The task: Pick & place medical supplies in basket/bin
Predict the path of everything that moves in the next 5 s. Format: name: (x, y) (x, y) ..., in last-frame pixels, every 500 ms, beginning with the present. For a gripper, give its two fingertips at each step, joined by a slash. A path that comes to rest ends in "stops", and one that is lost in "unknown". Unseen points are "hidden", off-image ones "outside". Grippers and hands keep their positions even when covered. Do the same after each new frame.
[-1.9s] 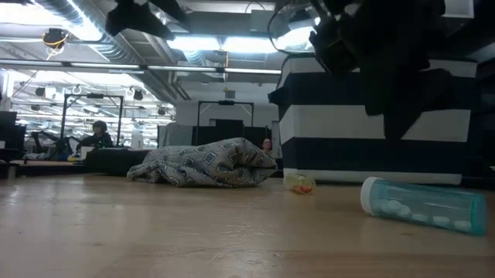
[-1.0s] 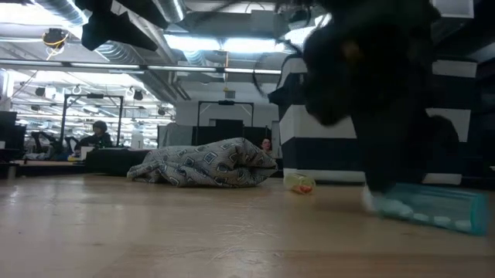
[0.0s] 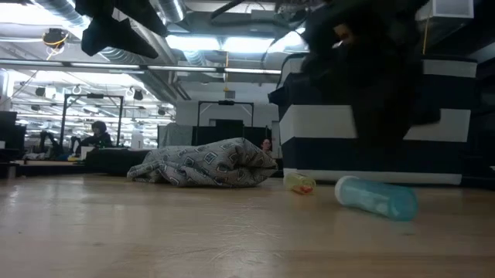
blue pill bottle with white cap: (377, 198) (375, 198) (376, 198) (374, 197) (369, 197) (392, 118) hidden hidden hidden hidden hidden
robot's right gripper: (360, 166)/(374, 176) (398, 94)/(404, 101) (353, 142)/(377, 164) (360, 212)/(385, 225) (356, 215)/(368, 222) (369, 140)/(379, 150) outside outside outside (397, 62)/(419, 86) (319, 133)/(340, 150)

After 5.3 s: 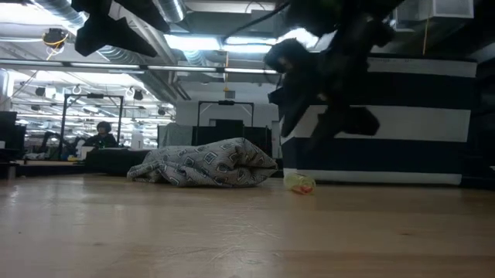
small yellow pill bottle: (300, 184) (300, 184) (306, 183) (333, 123) hidden hidden hidden hidden hidden hidden hidden
robot's left gripper: (159, 50)/(170, 29) (159, 51)/(170, 30) (160, 51)/(172, 31) (161, 52)/(172, 33) (161, 52)/(172, 32) (164, 56)/(176, 37) (167, 62)/(181, 44) (164, 83)/(182, 64) (145, 165)/(182, 143) (161, 180)/(193, 160) (176, 166)/(203, 146)
robot's right gripper: (285, 144)/(306, 160) (290, 186)/(310, 194) (300, 197)/(311, 201) (313, 148)/(324, 155) (454, 60)/(464, 70) outside outside outside outside outside outside

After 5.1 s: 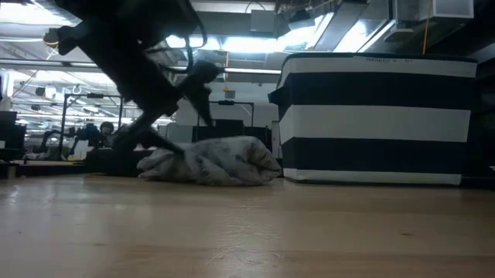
grey patterned cloth: (213, 161) (212, 162) (214, 164) (231, 167) (242, 152) (228, 78) (227, 19) (282, 17) (352, 37) hidden hidden
robot's left gripper: (188, 157)/(212, 135) (189, 157)/(213, 135) (189, 179)/(214, 160) (213, 210)/(227, 201) (246, 170)/(246, 170) (240, 65)/(240, 65) outside outside (326, 30)/(326, 30) (340, 54)/(342, 48) (336, 41)/(338, 22)

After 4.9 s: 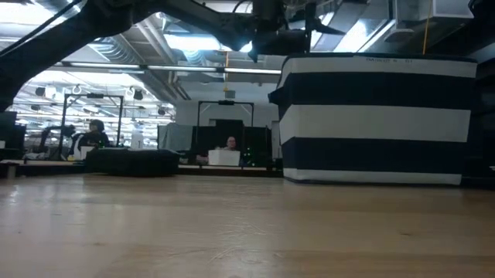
robot's left gripper: (336, 51)/(340, 32) outside outside outside outside outside outside (146, 31)/(139, 5) (147, 69)/(144, 45) (145, 84)/(142, 65) (144, 82)/(141, 62)
robot's right gripper: outside outside (467, 94)/(470, 110) (393, 27)/(402, 58) outside outside outside/(436, 8) (471, 7)/(440, 49) (452, 78)/(437, 108) (472, 116)/(452, 139) outside

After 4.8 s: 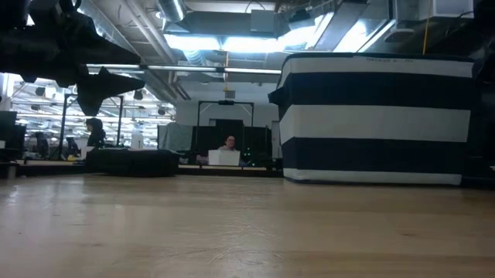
robot's left gripper: (145, 84)/(142, 65) (142, 76)/(138, 56) (137, 78)/(133, 58) (123, 33)/(115, 6) (122, 55)/(116, 32) (121, 68)/(115, 47) stops

